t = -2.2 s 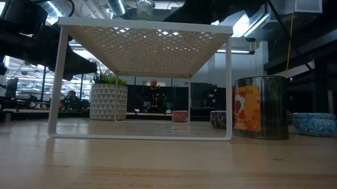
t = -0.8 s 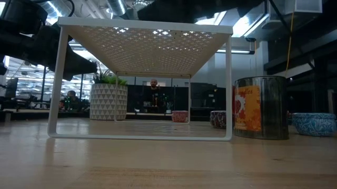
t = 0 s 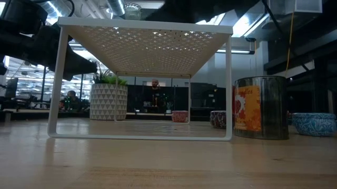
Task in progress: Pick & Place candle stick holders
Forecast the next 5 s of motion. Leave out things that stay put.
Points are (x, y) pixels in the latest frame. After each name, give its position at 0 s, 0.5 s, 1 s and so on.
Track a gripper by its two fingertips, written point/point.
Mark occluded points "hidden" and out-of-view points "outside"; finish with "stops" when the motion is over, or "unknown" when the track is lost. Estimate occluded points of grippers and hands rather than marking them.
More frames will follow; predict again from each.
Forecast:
right gripper: (139, 27)/(142, 23) (143, 28)/(147, 24) (163, 34)/(168, 30) (168, 38)/(175, 35) (170, 42)/(177, 39) (171, 45)/(179, 42) (171, 46)/(179, 44) (167, 45)/(176, 42) (165, 47)/(173, 44) (164, 44)/(172, 42) (159, 38)/(166, 35)

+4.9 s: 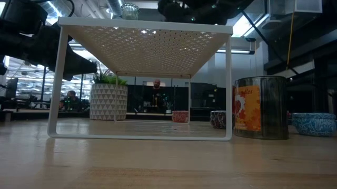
ribbed clear glass candle holder: (130, 16) (130, 16) (130, 16) (129, 16) (125, 16) (121, 15) stops
right gripper: (159, 39)/(166, 36) (156, 34)/(163, 30) (149, 31)/(153, 27) (159, 32)/(164, 29) (198, 40)/(204, 40) (238, 49)/(245, 52) (267, 78)/(273, 80) (260, 80)/(265, 82) (263, 78)/(269, 79) (270, 75)/(283, 75) (271, 74)/(297, 74)

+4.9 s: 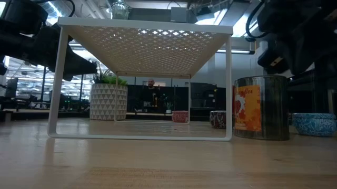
silver candle jar with red label: (251, 108) (251, 108) (251, 108) (251, 108) (251, 108) (251, 108) (254, 100) (252, 82) (249, 65) (225, 46) (195, 34)
right gripper: (271, 74)/(294, 74) (270, 74)/(310, 75) (268, 73)/(291, 79) (269, 77)/(290, 85) (270, 85)/(283, 90) (272, 90)/(279, 93) (270, 85)/(275, 87) (263, 67)/(267, 69) (254, 49)/(259, 50) (232, 34)/(235, 35) (200, 24)/(204, 25)

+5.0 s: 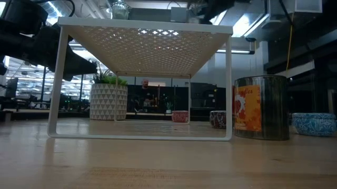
right gripper: (200, 24)/(204, 25) (189, 30)/(194, 31) (178, 36)/(183, 37) (169, 41)/(174, 42) (166, 42)/(171, 43) (165, 43)/(171, 44) (165, 43)/(173, 44) (165, 43)/(177, 44) (172, 26)/(180, 25) (177, 21)/(184, 20) (179, 29)/(187, 30)

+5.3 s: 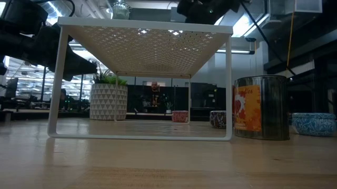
silver candle jar with orange label: (262, 108) (262, 108) (262, 108) (262, 108) (262, 108) (262, 108) (262, 108) (261, 108) (265, 108) (272, 108) (277, 90)
right gripper: (180, 35)/(189, 36) (207, 24)/(216, 29) (239, 31)/(248, 37) (249, 44)/(258, 47) (250, 51)/(259, 52) (263, 68)/(281, 64) (268, 77)/(291, 77) (273, 81)/(287, 85) (275, 81)/(286, 84) (277, 80)/(287, 81) (282, 60)/(290, 60)

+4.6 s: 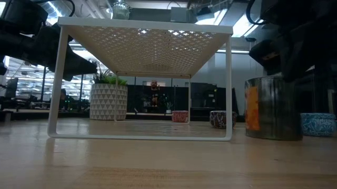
silver candle jar with orange label: (273, 108) (277, 87) (271, 69) (256, 44) (225, 22) (193, 19) (169, 25) (162, 28) (160, 30) (157, 32) (157, 32)
right gripper: (277, 80)/(287, 81) (282, 56)/(290, 57) (276, 39)/(283, 40) (270, 28)/(276, 29) outside outside (176, 6)/(180, 8) (169, 8)/(173, 10) (166, 7)/(170, 9) (162, 6)/(167, 9) (184, 3)/(189, 5)

